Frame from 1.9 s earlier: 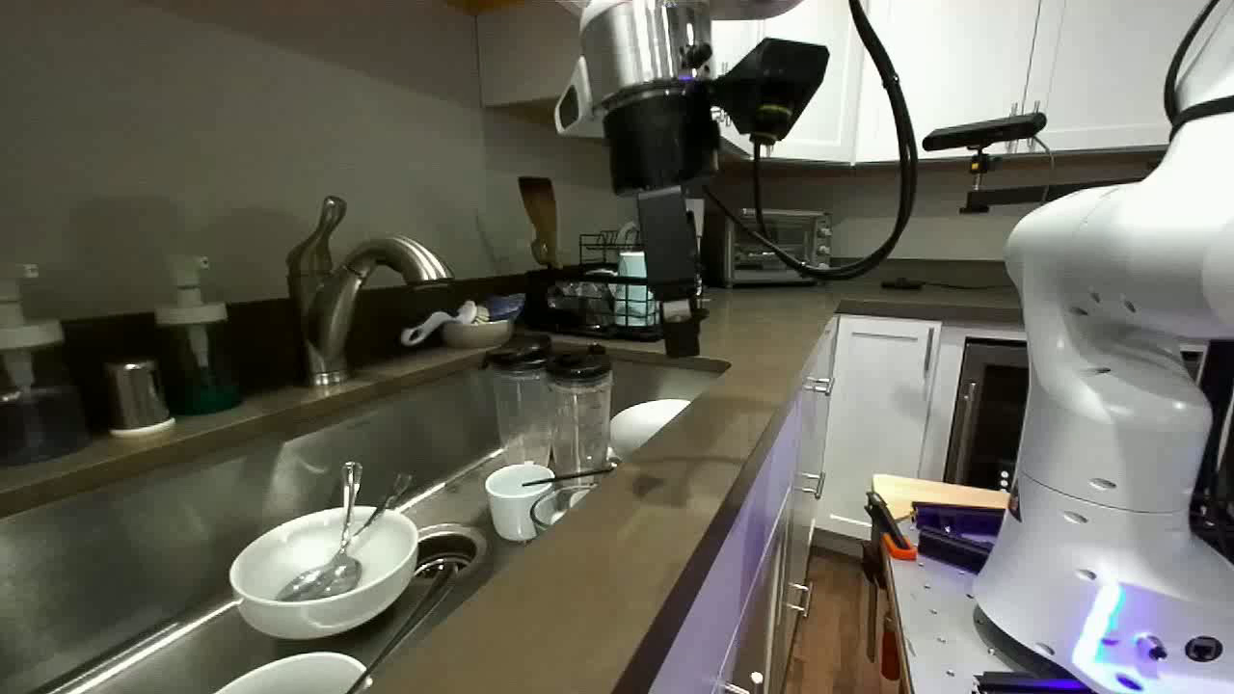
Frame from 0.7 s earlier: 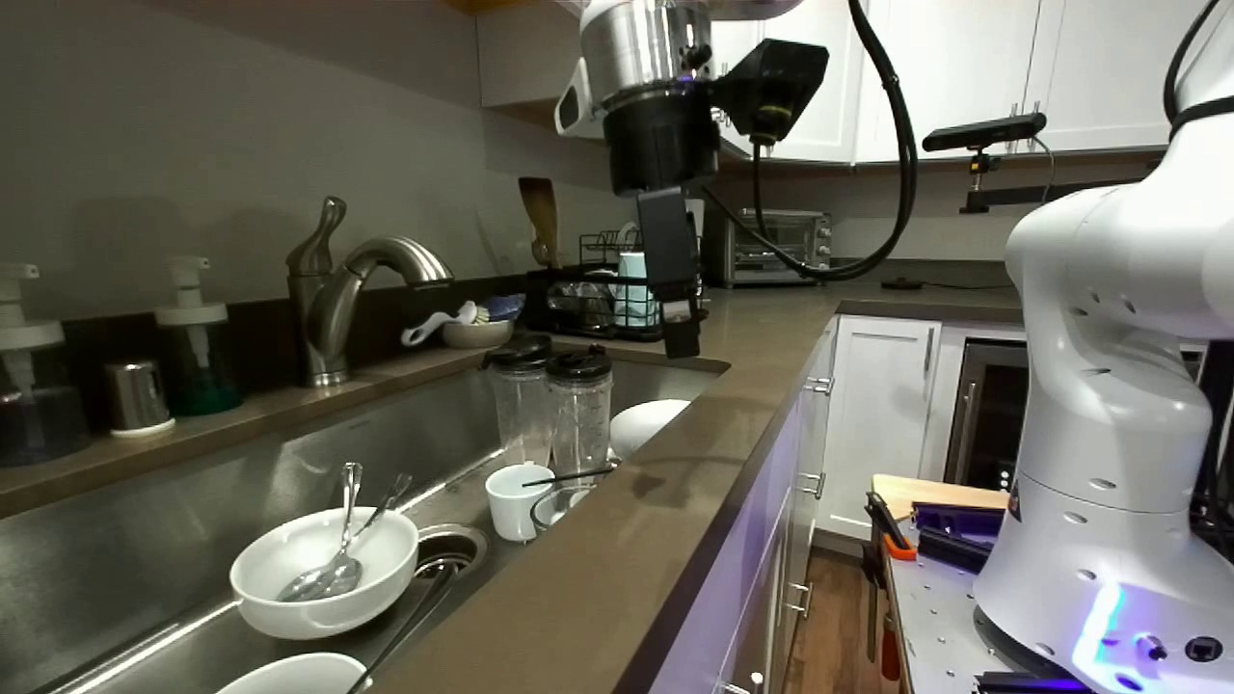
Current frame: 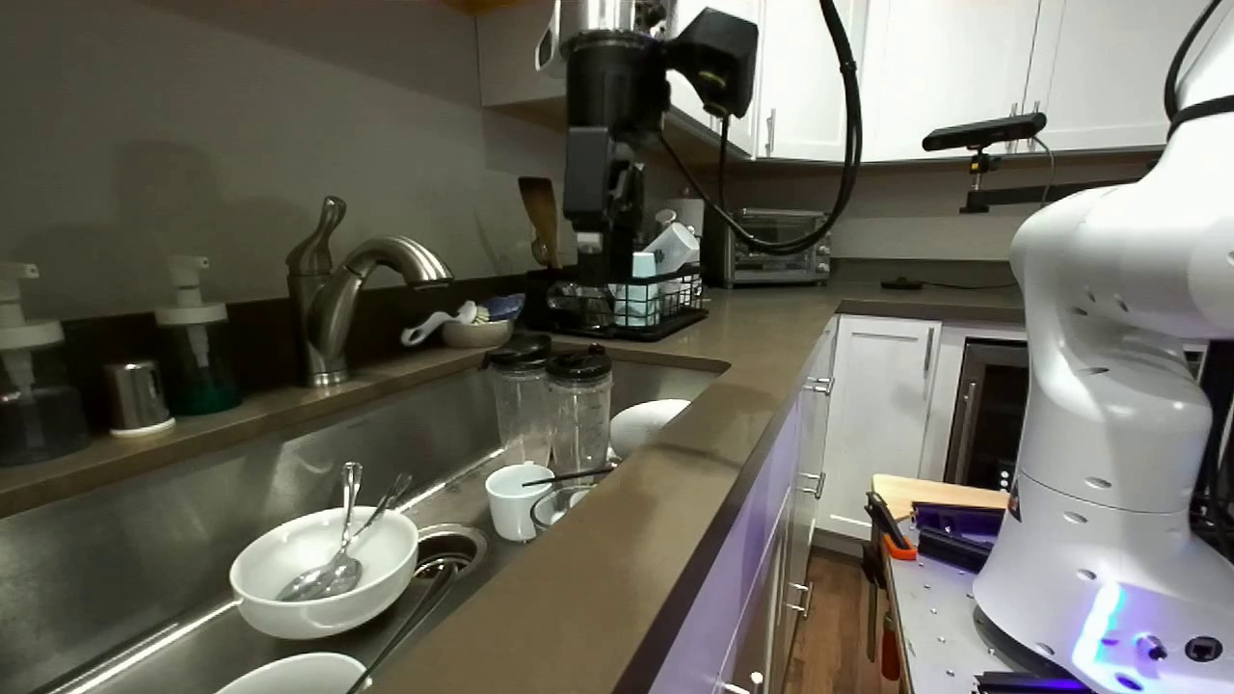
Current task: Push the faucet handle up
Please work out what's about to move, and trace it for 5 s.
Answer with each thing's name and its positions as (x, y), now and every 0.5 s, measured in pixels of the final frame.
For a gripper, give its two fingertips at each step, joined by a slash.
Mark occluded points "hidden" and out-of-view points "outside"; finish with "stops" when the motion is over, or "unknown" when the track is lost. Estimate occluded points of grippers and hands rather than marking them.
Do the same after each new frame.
gripper: (621, 282)/(594, 289) (541, 251)/(497, 246) (506, 217)/(458, 215) (460, 192)/(425, 191) (427, 177)/(379, 168) (430, 180)/(365, 165) (400, 168)/(352, 157) (379, 191)/(367, 189) (346, 195)/(343, 195) (319, 211)/(318, 210) (320, 214)/(319, 214)

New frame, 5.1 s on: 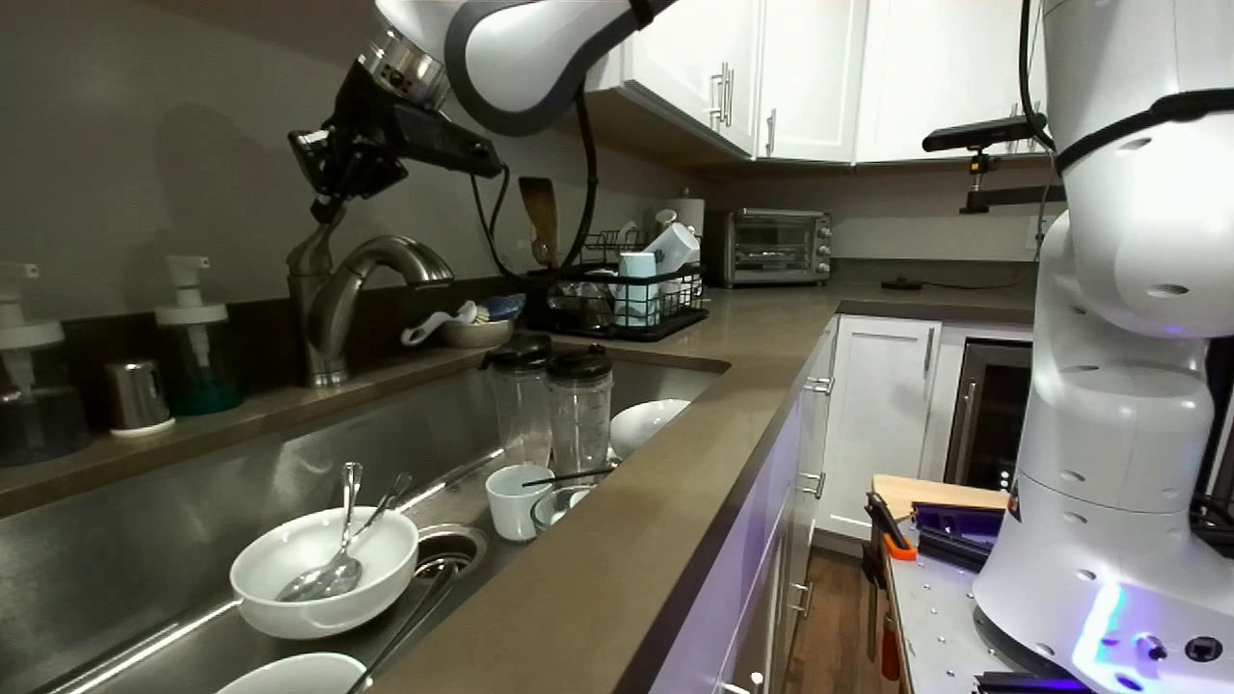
gripper: (321, 217)/(320, 217) (335, 226)/(334, 226) (335, 222)/(333, 222) (339, 228)/(338, 228) (339, 206)/(338, 206) (346, 215)/(345, 215) (345, 222)/(343, 222) (342, 217)/(341, 217) (345, 224)/(344, 224) (336, 220)/(335, 220) (333, 218)/(332, 218)

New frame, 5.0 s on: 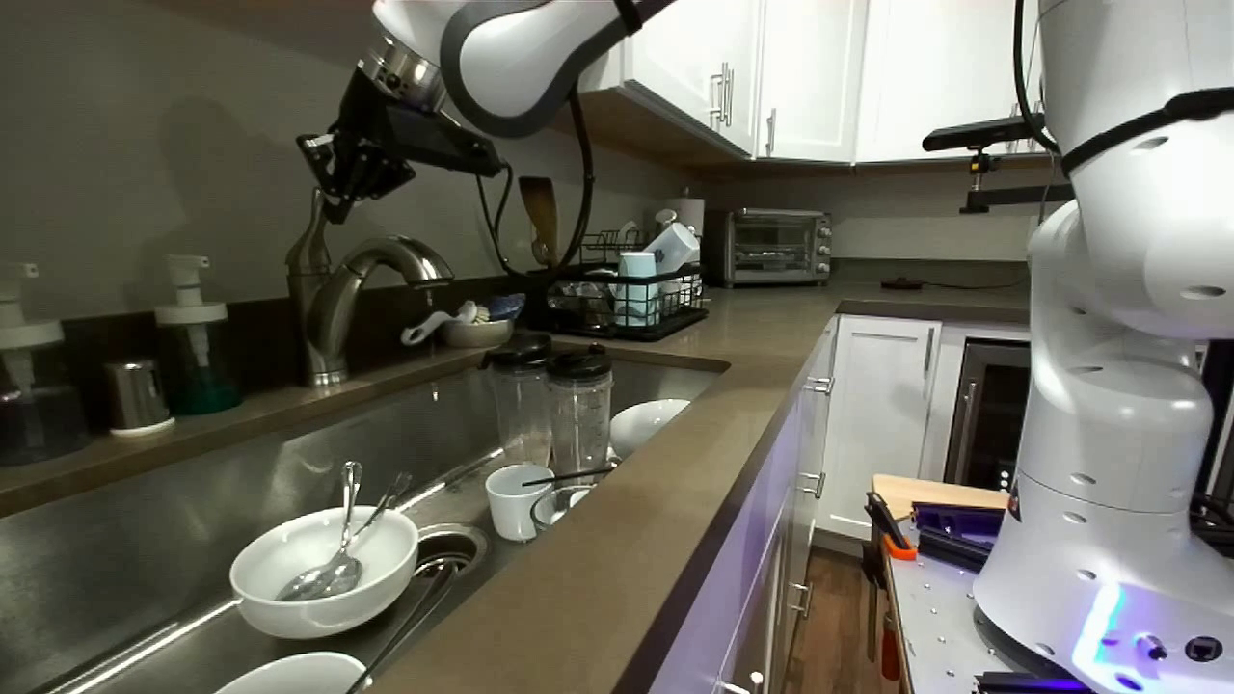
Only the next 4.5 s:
gripper: (333, 218)/(332, 218) (331, 216)/(330, 215) (326, 198)/(325, 198) (320, 177)/(318, 177) (321, 174)/(320, 174) (325, 164)/(325, 163) (357, 164)/(356, 163) (396, 148)/(395, 148) (430, 155)/(429, 155) unknown

